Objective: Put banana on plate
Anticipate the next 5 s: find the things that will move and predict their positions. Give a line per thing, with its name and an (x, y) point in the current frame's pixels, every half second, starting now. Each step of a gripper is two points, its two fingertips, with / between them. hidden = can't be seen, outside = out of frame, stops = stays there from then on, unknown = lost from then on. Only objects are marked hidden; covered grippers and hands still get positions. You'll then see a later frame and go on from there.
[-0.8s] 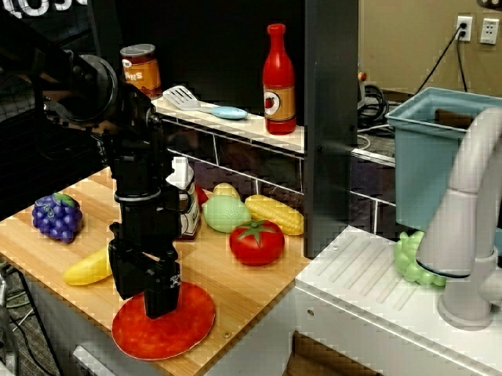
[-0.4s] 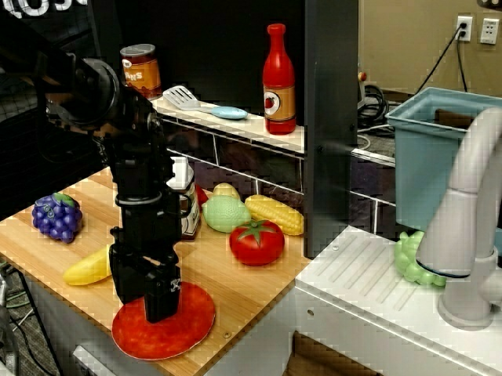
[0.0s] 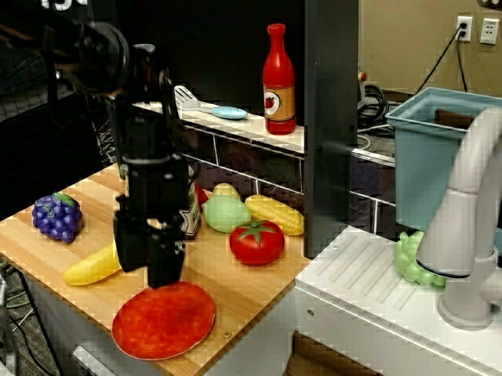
yellow banana: (104, 261) (104, 261) (104, 261) (104, 261) (104, 261) (105, 262) (108, 262) (106, 254) (108, 230) (106, 249) (104, 292)
black robot gripper: (133, 267)/(164, 283) (125, 246)/(153, 261) (117, 225)/(141, 240) (108, 203)/(130, 218) (97, 219)/(118, 234) (89, 244)/(112, 259) (98, 254)/(124, 274) (103, 245)/(128, 265) (107, 223)/(132, 240) (105, 239)/(131, 259) (103, 279)/(130, 305)

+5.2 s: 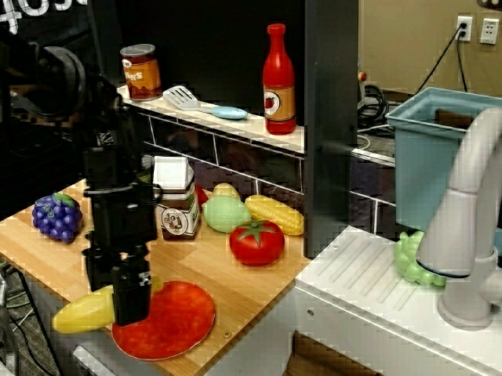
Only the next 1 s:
yellow banana: (105, 306) (135, 300) (165, 293)
black robot gripper: (104, 294)/(131, 321) (136, 289)/(162, 315) (167, 284)/(194, 309)

